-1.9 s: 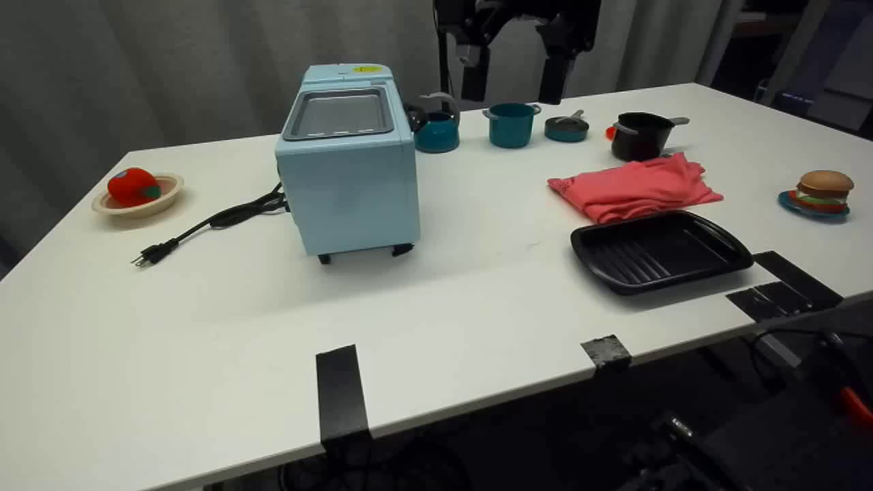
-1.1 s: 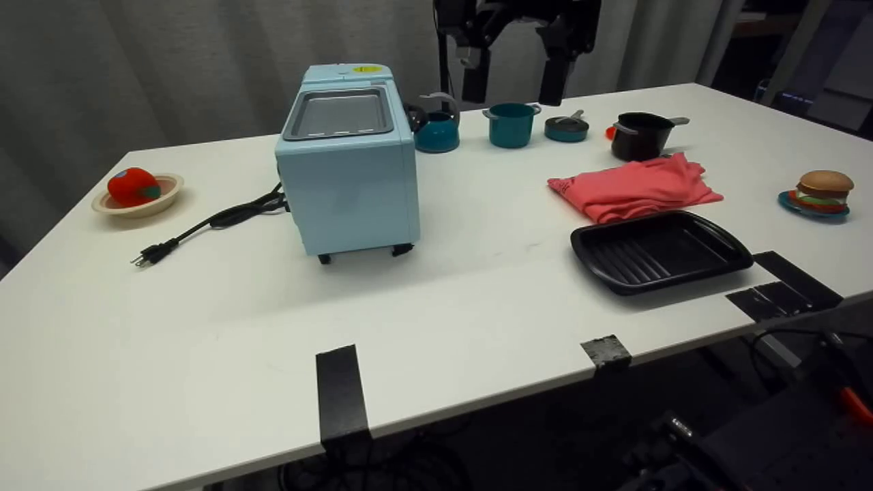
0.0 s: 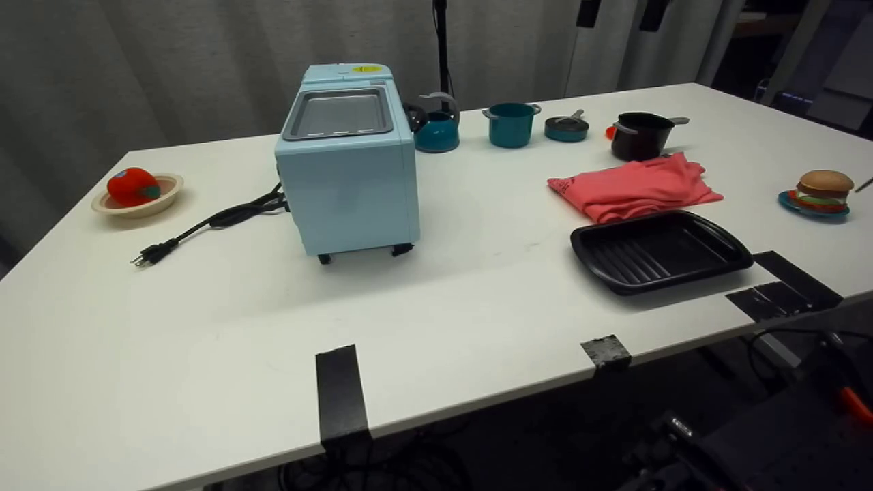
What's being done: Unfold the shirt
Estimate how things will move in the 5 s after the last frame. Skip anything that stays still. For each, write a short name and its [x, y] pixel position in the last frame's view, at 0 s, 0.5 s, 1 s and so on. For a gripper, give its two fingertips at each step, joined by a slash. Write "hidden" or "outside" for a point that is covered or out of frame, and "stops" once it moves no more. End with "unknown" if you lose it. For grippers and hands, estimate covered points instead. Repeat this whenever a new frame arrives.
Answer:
gripper: [651, 29]/[592, 27] [697, 20]/[642, 15] [695, 22]/[639, 18] [692, 34]/[637, 30] [694, 84]/[643, 83] [696, 133]/[647, 132] [695, 161]/[648, 157] [690, 188]/[645, 181] [674, 200]/[643, 194] [654, 190]/[648, 189] [636, 162]/[632, 162]

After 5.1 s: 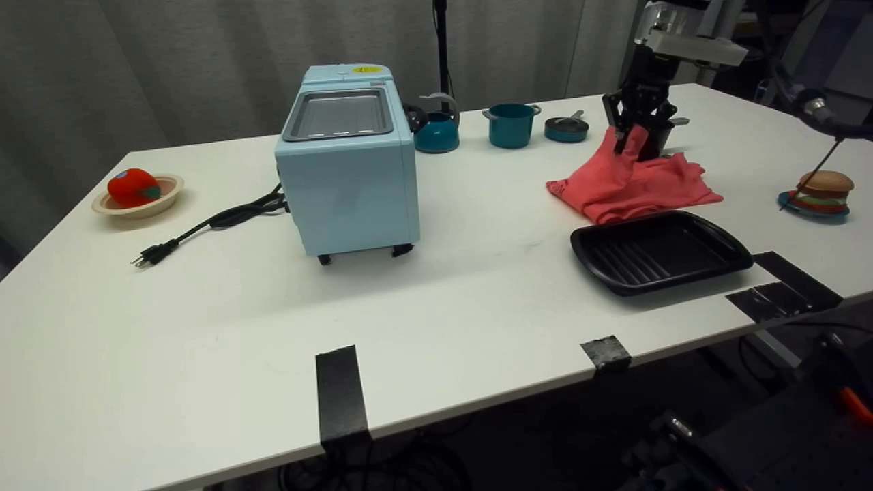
coral red shirt: [630, 183] [624, 185] [612, 191] [591, 202] [581, 207] stops
gripper: [626, 155]/[621, 154] [584, 163]/[579, 163] [548, 177]/[543, 176] [540, 182]/[519, 179] [557, 167]/[513, 162] [594, 146]/[550, 142] [645, 120]/[602, 114] [676, 118]/[633, 111] [704, 139]/[660, 133] [717, 158]/[673, 153] [701, 174]/[662, 169]

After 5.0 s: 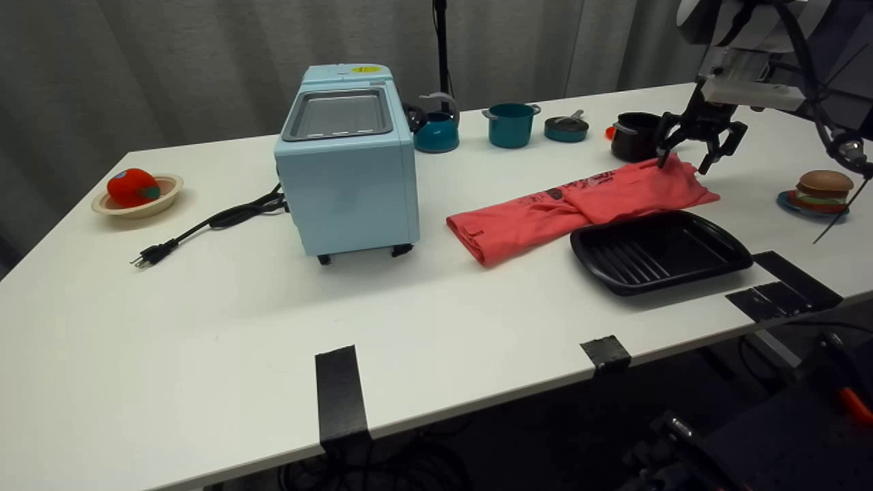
gripper: [701, 174]/[662, 169] [681, 177]/[654, 173] [666, 171]/[664, 171] [644, 141]/[643, 141] [604, 127]/[603, 127] [552, 136]/[551, 135] [519, 139]/[513, 137] [521, 132]/[500, 127] [572, 111]/[528, 104] [630, 74]/[584, 66] [672, 38]/[626, 25]

